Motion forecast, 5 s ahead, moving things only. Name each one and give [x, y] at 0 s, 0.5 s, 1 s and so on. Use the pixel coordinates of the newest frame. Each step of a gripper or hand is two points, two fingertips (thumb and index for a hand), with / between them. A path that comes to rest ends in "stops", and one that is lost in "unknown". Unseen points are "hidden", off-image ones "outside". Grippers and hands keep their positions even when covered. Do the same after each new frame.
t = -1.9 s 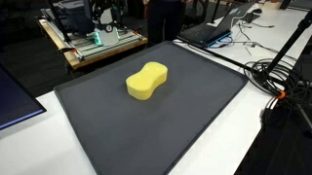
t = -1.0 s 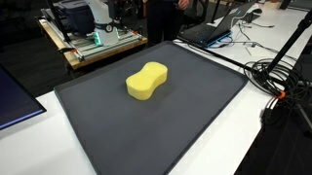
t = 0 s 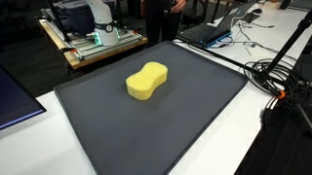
wooden stick with black grip: [170, 9] [166, 14] [167, 15] [168, 15] [168, 27] [164, 47] [162, 40] [165, 22] [166, 16] stops
hand on the right: [173, 7]/[173, 11] [168, 16]/[166, 20] [168, 17]/[166, 21] [169, 15]/[167, 18] [171, 19]/[172, 22] [171, 34]/[172, 38] [165, 37]/[166, 41] [166, 23]/[165, 27] [167, 17]/[165, 20] stops
gripper: [165, 16]/[167, 8] [165, 16]/[167, 8] [168, 13]/[169, 6] [169, 13]/[169, 7] [169, 12]/[169, 10] [168, 11]/[168, 11] [168, 14]/[167, 10] [169, 14]/[167, 6] [168, 12]/[167, 8] stops

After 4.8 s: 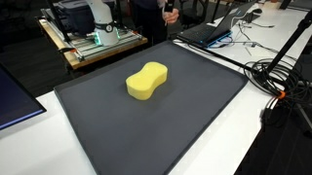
wooden stick with black grip: [167, 15] [168, 14] [171, 15] [168, 14] [166, 15] [170, 20] [180, 35] [191, 45] [189, 53] [177, 59] [164, 63]
hand on the right: [167, 14]/[165, 18] [166, 18]/[167, 21] [171, 17]/[173, 20] [180, 12]/[181, 14] [181, 9]/[183, 11] [177, 7]/[178, 10] outside [182, 7]/[183, 9] [181, 7]/[182, 10] [180, 7]/[181, 10] outside
hand on the left: outside [132, 2]/[131, 5] [135, 4]/[134, 7] [143, 2]/[141, 5] [145, 1]/[143, 4] [142, 2]/[140, 4] [145, 1]/[143, 3] [147, 1]/[145, 3] [146, 2]/[144, 4] [145, 2]/[143, 5] [144, 2]/[142, 6]
gripper: [169, 10]/[169, 9] [169, 10]/[169, 9] [179, 8]/[178, 7] [165, 3]/[165, 3] [165, 3]/[166, 2] [173, 12]/[173, 11] [183, 28]/[184, 28] [196, 39]/[197, 39] [193, 45]/[194, 45] [180, 52]/[182, 51] [164, 57]/[167, 56]

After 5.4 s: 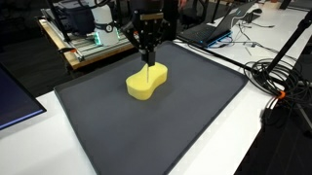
wooden stick with black grip: [147, 69] [133, 68] [121, 66] [119, 66] [107, 63] [97, 60] [96, 64] [104, 59] [115, 53] [123, 51] [134, 49]
gripper: [146, 61]/[149, 60] [127, 62]/[130, 60] [116, 60]/[119, 59] [115, 60]/[118, 59] [97, 56]/[100, 55] [89, 57]/[92, 55] [89, 60]/[92, 58] [95, 56]/[98, 54] [116, 46]/[118, 45] [115, 47]/[117, 45] [131, 44]/[133, 43]

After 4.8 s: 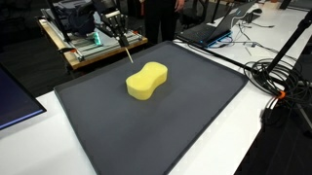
wooden stick with black grip: [127, 51] [141, 46] [147, 40] [152, 36] [158, 34] [171, 35] [181, 38] [184, 41] [181, 44] [173, 47] [164, 44]
hand on the right: [176, 8]/[176, 11] [178, 8]/[178, 12] [179, 8]/[179, 11] [179, 8]/[179, 12] [178, 8]/[178, 12] [180, 9]/[180, 12] outside outside [182, 1]/[184, 3] outside [181, 9]/[181, 12]
gripper: [123, 45]/[125, 44] [140, 42]/[141, 42] [148, 34]/[149, 34] [150, 32]/[151, 32] [159, 28]/[160, 28] [174, 29]/[174, 29] [185, 33]/[186, 33] [190, 32]/[191, 32] [183, 36]/[185, 35] [172, 39]/[175, 38] [166, 36]/[169, 36]

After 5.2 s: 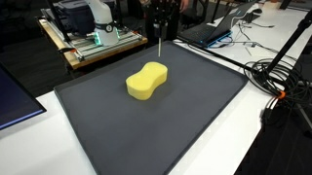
wooden stick with black grip: [160, 42] [152, 40] [143, 52] [135, 69] [136, 75] [136, 78] stops
hand on the right: [181, 9]/[181, 12] [179, 8]/[179, 11] [179, 8]/[179, 12] [178, 8]/[178, 12] [178, 8]/[178, 12] [175, 8]/[176, 12] stops
gripper: [159, 35]/[161, 35] [152, 33]/[154, 33] [141, 48]/[144, 47] [133, 64]/[135, 64] [135, 71]/[137, 70] [132, 74]/[135, 73] [133, 76]/[136, 75] [135, 77]/[137, 76] stops

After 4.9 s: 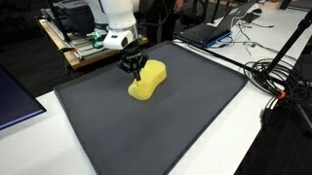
wooden stick with black grip: [137, 80] [137, 77] [136, 63] [139, 46] [139, 56] [146, 63] [150, 60] [155, 58] [155, 52] [147, 43] [136, 44]
hand on the right: [175, 9]/[175, 13] [176, 8]/[177, 12] [177, 8]/[178, 12] [178, 8]/[178, 12] [179, 8]/[179, 12] [182, 8]/[183, 11] [184, 7]/[184, 10] [185, 7]/[186, 10] [185, 7]/[185, 10] [182, 8]/[182, 12] [179, 8]/[179, 12]
gripper: [136, 77]/[138, 77] [135, 74]/[138, 74] [135, 58]/[137, 58] [138, 40]/[141, 40] [138, 51]/[141, 51] [146, 60]/[149, 60] [152, 47]/[154, 48] [157, 53]/[159, 55] [161, 45]/[163, 46] [148, 35]/[151, 35] [132, 37]/[135, 36]

